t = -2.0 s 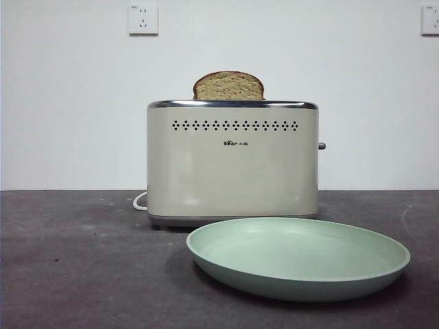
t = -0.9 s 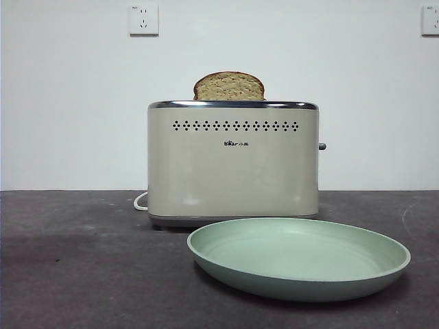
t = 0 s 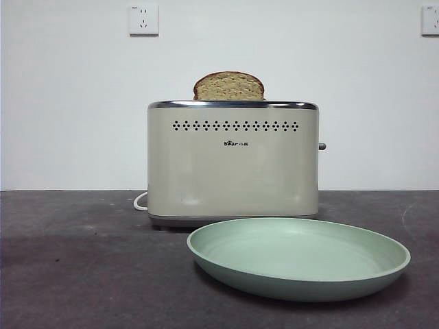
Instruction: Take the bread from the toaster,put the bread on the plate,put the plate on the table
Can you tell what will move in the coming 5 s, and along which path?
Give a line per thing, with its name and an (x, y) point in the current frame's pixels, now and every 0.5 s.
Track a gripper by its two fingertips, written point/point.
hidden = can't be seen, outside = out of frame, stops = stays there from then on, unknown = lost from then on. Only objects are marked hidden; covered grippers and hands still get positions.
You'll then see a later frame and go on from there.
slice of bread: (229, 112) (229, 112) (229, 112) (229, 112) (229, 112) (229, 112) (230, 106) (233, 92) (229, 45) hidden hidden
left gripper: outside outside outside outside (233, 76)/(204, 85) (232, 82)/(212, 87) (224, 81)/(221, 82) (224, 66)/(220, 67) outside outside outside

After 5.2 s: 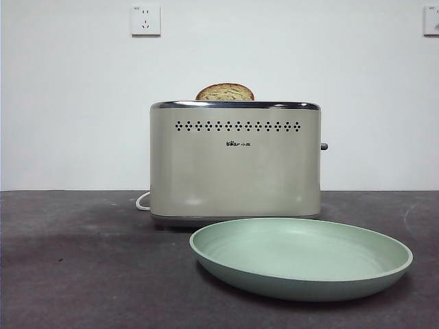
slice of bread: hidden (48, 6) (47, 6) (49, 5) (49, 5) (57, 3) (71, 1) (104, 18) (141, 82) (140, 97) (137, 102)
light green plate: (298, 258) (298, 258) (298, 258) (298, 258) (298, 258) (277, 219) (240, 169) (172, 115) (141, 110) (138, 112) (139, 113)
left gripper: outside outside outside outside outside outside outside outside (128, 12)/(108, 28) (138, 40)/(89, 78) (106, 21)/(48, 66)
right gripper: outside (369, 49)/(428, 102) (346, 140)/(410, 181) (334, 206)/(395, 235) (353, 244)/(379, 252) (342, 208)/(357, 209) (317, 156)/(329, 153) (268, 107)/(280, 104) (244, 100)/(257, 98) (244, 102)/(258, 100) (248, 105)/(262, 102)

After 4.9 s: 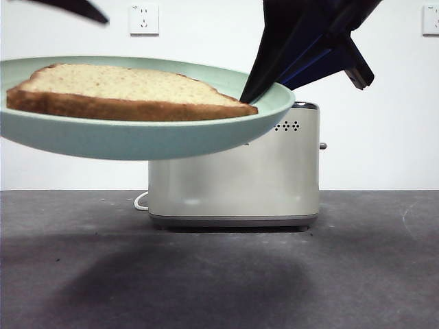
slice of bread: (130, 95) (161, 131) (190, 192) (192, 254) (205, 251) stops
light green plate: (136, 108) (160, 138) (191, 198) (192, 257) (207, 256) stops
right gripper: (245, 103)/(259, 100) (261, 125)/(274, 121) (278, 180)/(290, 177) (278, 242)/(289, 239) (283, 233)/(304, 237) (265, 156)/(333, 193) outside outside outside outside outside

